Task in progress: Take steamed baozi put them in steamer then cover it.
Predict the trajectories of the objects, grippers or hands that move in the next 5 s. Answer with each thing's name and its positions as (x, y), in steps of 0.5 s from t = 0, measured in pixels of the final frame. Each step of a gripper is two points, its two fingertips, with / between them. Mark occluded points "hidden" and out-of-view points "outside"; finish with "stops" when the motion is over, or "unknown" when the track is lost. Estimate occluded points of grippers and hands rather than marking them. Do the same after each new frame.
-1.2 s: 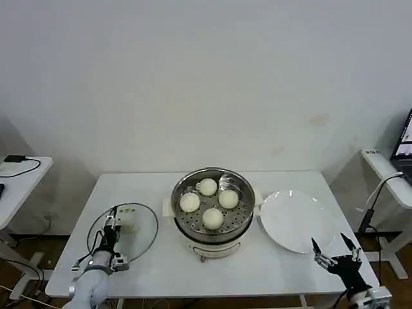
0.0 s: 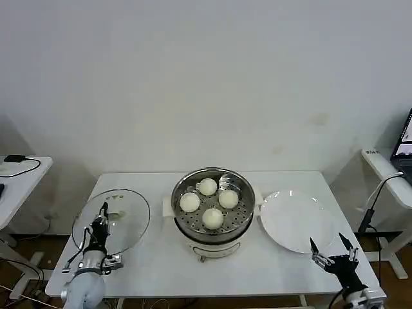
round glass lid with cream handle: (111, 223) (107, 207) (131, 200) (164, 196) (196, 193) (206, 195) (210, 198) (213, 201) stops
robot's left gripper: (111, 204)/(111, 204) (101, 187)/(101, 187) (126, 171)/(126, 171) (177, 170)/(177, 170) (202, 169)/(202, 169) (211, 172)/(211, 172) (215, 175)/(215, 175) (216, 177)/(216, 177) (217, 178)/(217, 178) (218, 171)/(218, 187) (218, 169)/(219, 186)
robot's right gripper: (312, 233)/(337, 230) (308, 231)/(333, 226) (308, 229)/(332, 225) (301, 226)/(325, 222) (296, 228)/(319, 224) (295, 229)/(318, 224) (292, 230)/(314, 225) (290, 230)/(313, 225) (289, 231)/(312, 226) stops

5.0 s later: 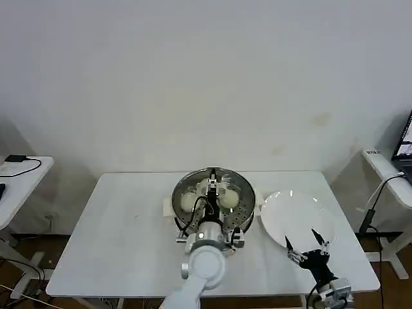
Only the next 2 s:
robot's left gripper: (218, 169)/(219, 186) (214, 173)/(217, 190) (198, 180)/(210, 198) (112, 199)/(141, 204) (85, 233)/(115, 231)
robot's right gripper: (287, 233)/(310, 227) (287, 234)/(310, 228) (287, 236)/(310, 230) (290, 238)/(313, 231) (287, 242)/(311, 234)

